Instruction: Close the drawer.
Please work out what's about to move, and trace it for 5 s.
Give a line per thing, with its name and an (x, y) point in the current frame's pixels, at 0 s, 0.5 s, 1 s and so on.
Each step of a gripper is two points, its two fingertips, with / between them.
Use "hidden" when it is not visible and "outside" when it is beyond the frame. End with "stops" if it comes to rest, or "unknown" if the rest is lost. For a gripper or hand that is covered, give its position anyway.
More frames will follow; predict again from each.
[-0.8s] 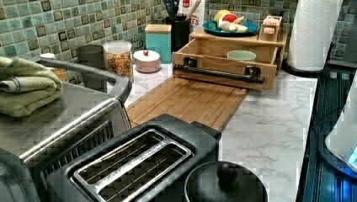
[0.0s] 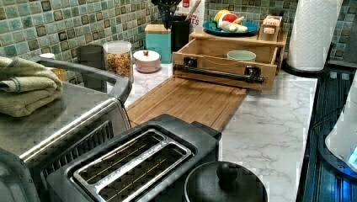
wooden drawer with black handle: (227, 64) (227, 64) (227, 64) (227, 64) (227, 64) (227, 64) (227, 64) (228, 62) (230, 60) (232, 57) (234, 54)
light green bowl: (242, 57) (242, 57) (242, 57) (242, 57) (242, 57) (242, 57) (242, 57) (242, 56) (244, 54) (245, 51) hidden
black robot gripper: (166, 28)/(168, 28) (167, 45)/(169, 44) (173, 63)/(176, 62) (186, 79)/(188, 78) (197, 84)/(199, 83) (206, 85)/(208, 84) (214, 90)/(216, 89) (217, 90)/(218, 89) (218, 86)/(220, 85) (220, 77)/(222, 76) (220, 69)/(222, 68)

